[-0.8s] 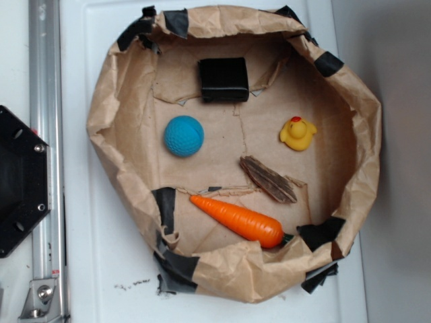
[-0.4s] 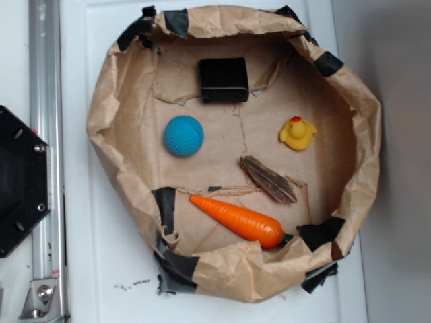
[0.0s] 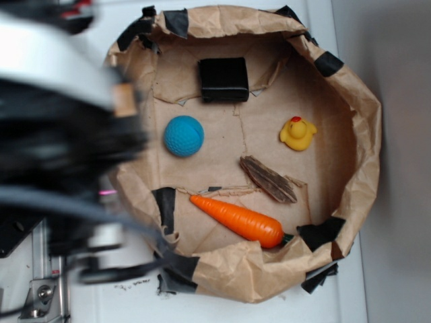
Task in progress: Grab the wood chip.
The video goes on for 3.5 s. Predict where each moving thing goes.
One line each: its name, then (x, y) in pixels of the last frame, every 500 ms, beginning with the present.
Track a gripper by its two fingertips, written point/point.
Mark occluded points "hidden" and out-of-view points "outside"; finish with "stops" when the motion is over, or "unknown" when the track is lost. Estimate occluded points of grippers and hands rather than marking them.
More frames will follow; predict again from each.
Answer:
orange toy carrot: (244, 222) (244, 222) (244, 222) (244, 222) (243, 228) (241, 240) stops
yellow rubber duck: (298, 134) hidden hidden hidden (303, 134) (307, 135) stops
black robot gripper: (88, 182)/(131, 148) (184, 167)/(237, 135) (243, 164)/(298, 134) (245, 180)/(295, 149) (250, 188)/(287, 162) (257, 181)/(276, 167) (256, 161)/(275, 148) (249, 137)/(269, 124)

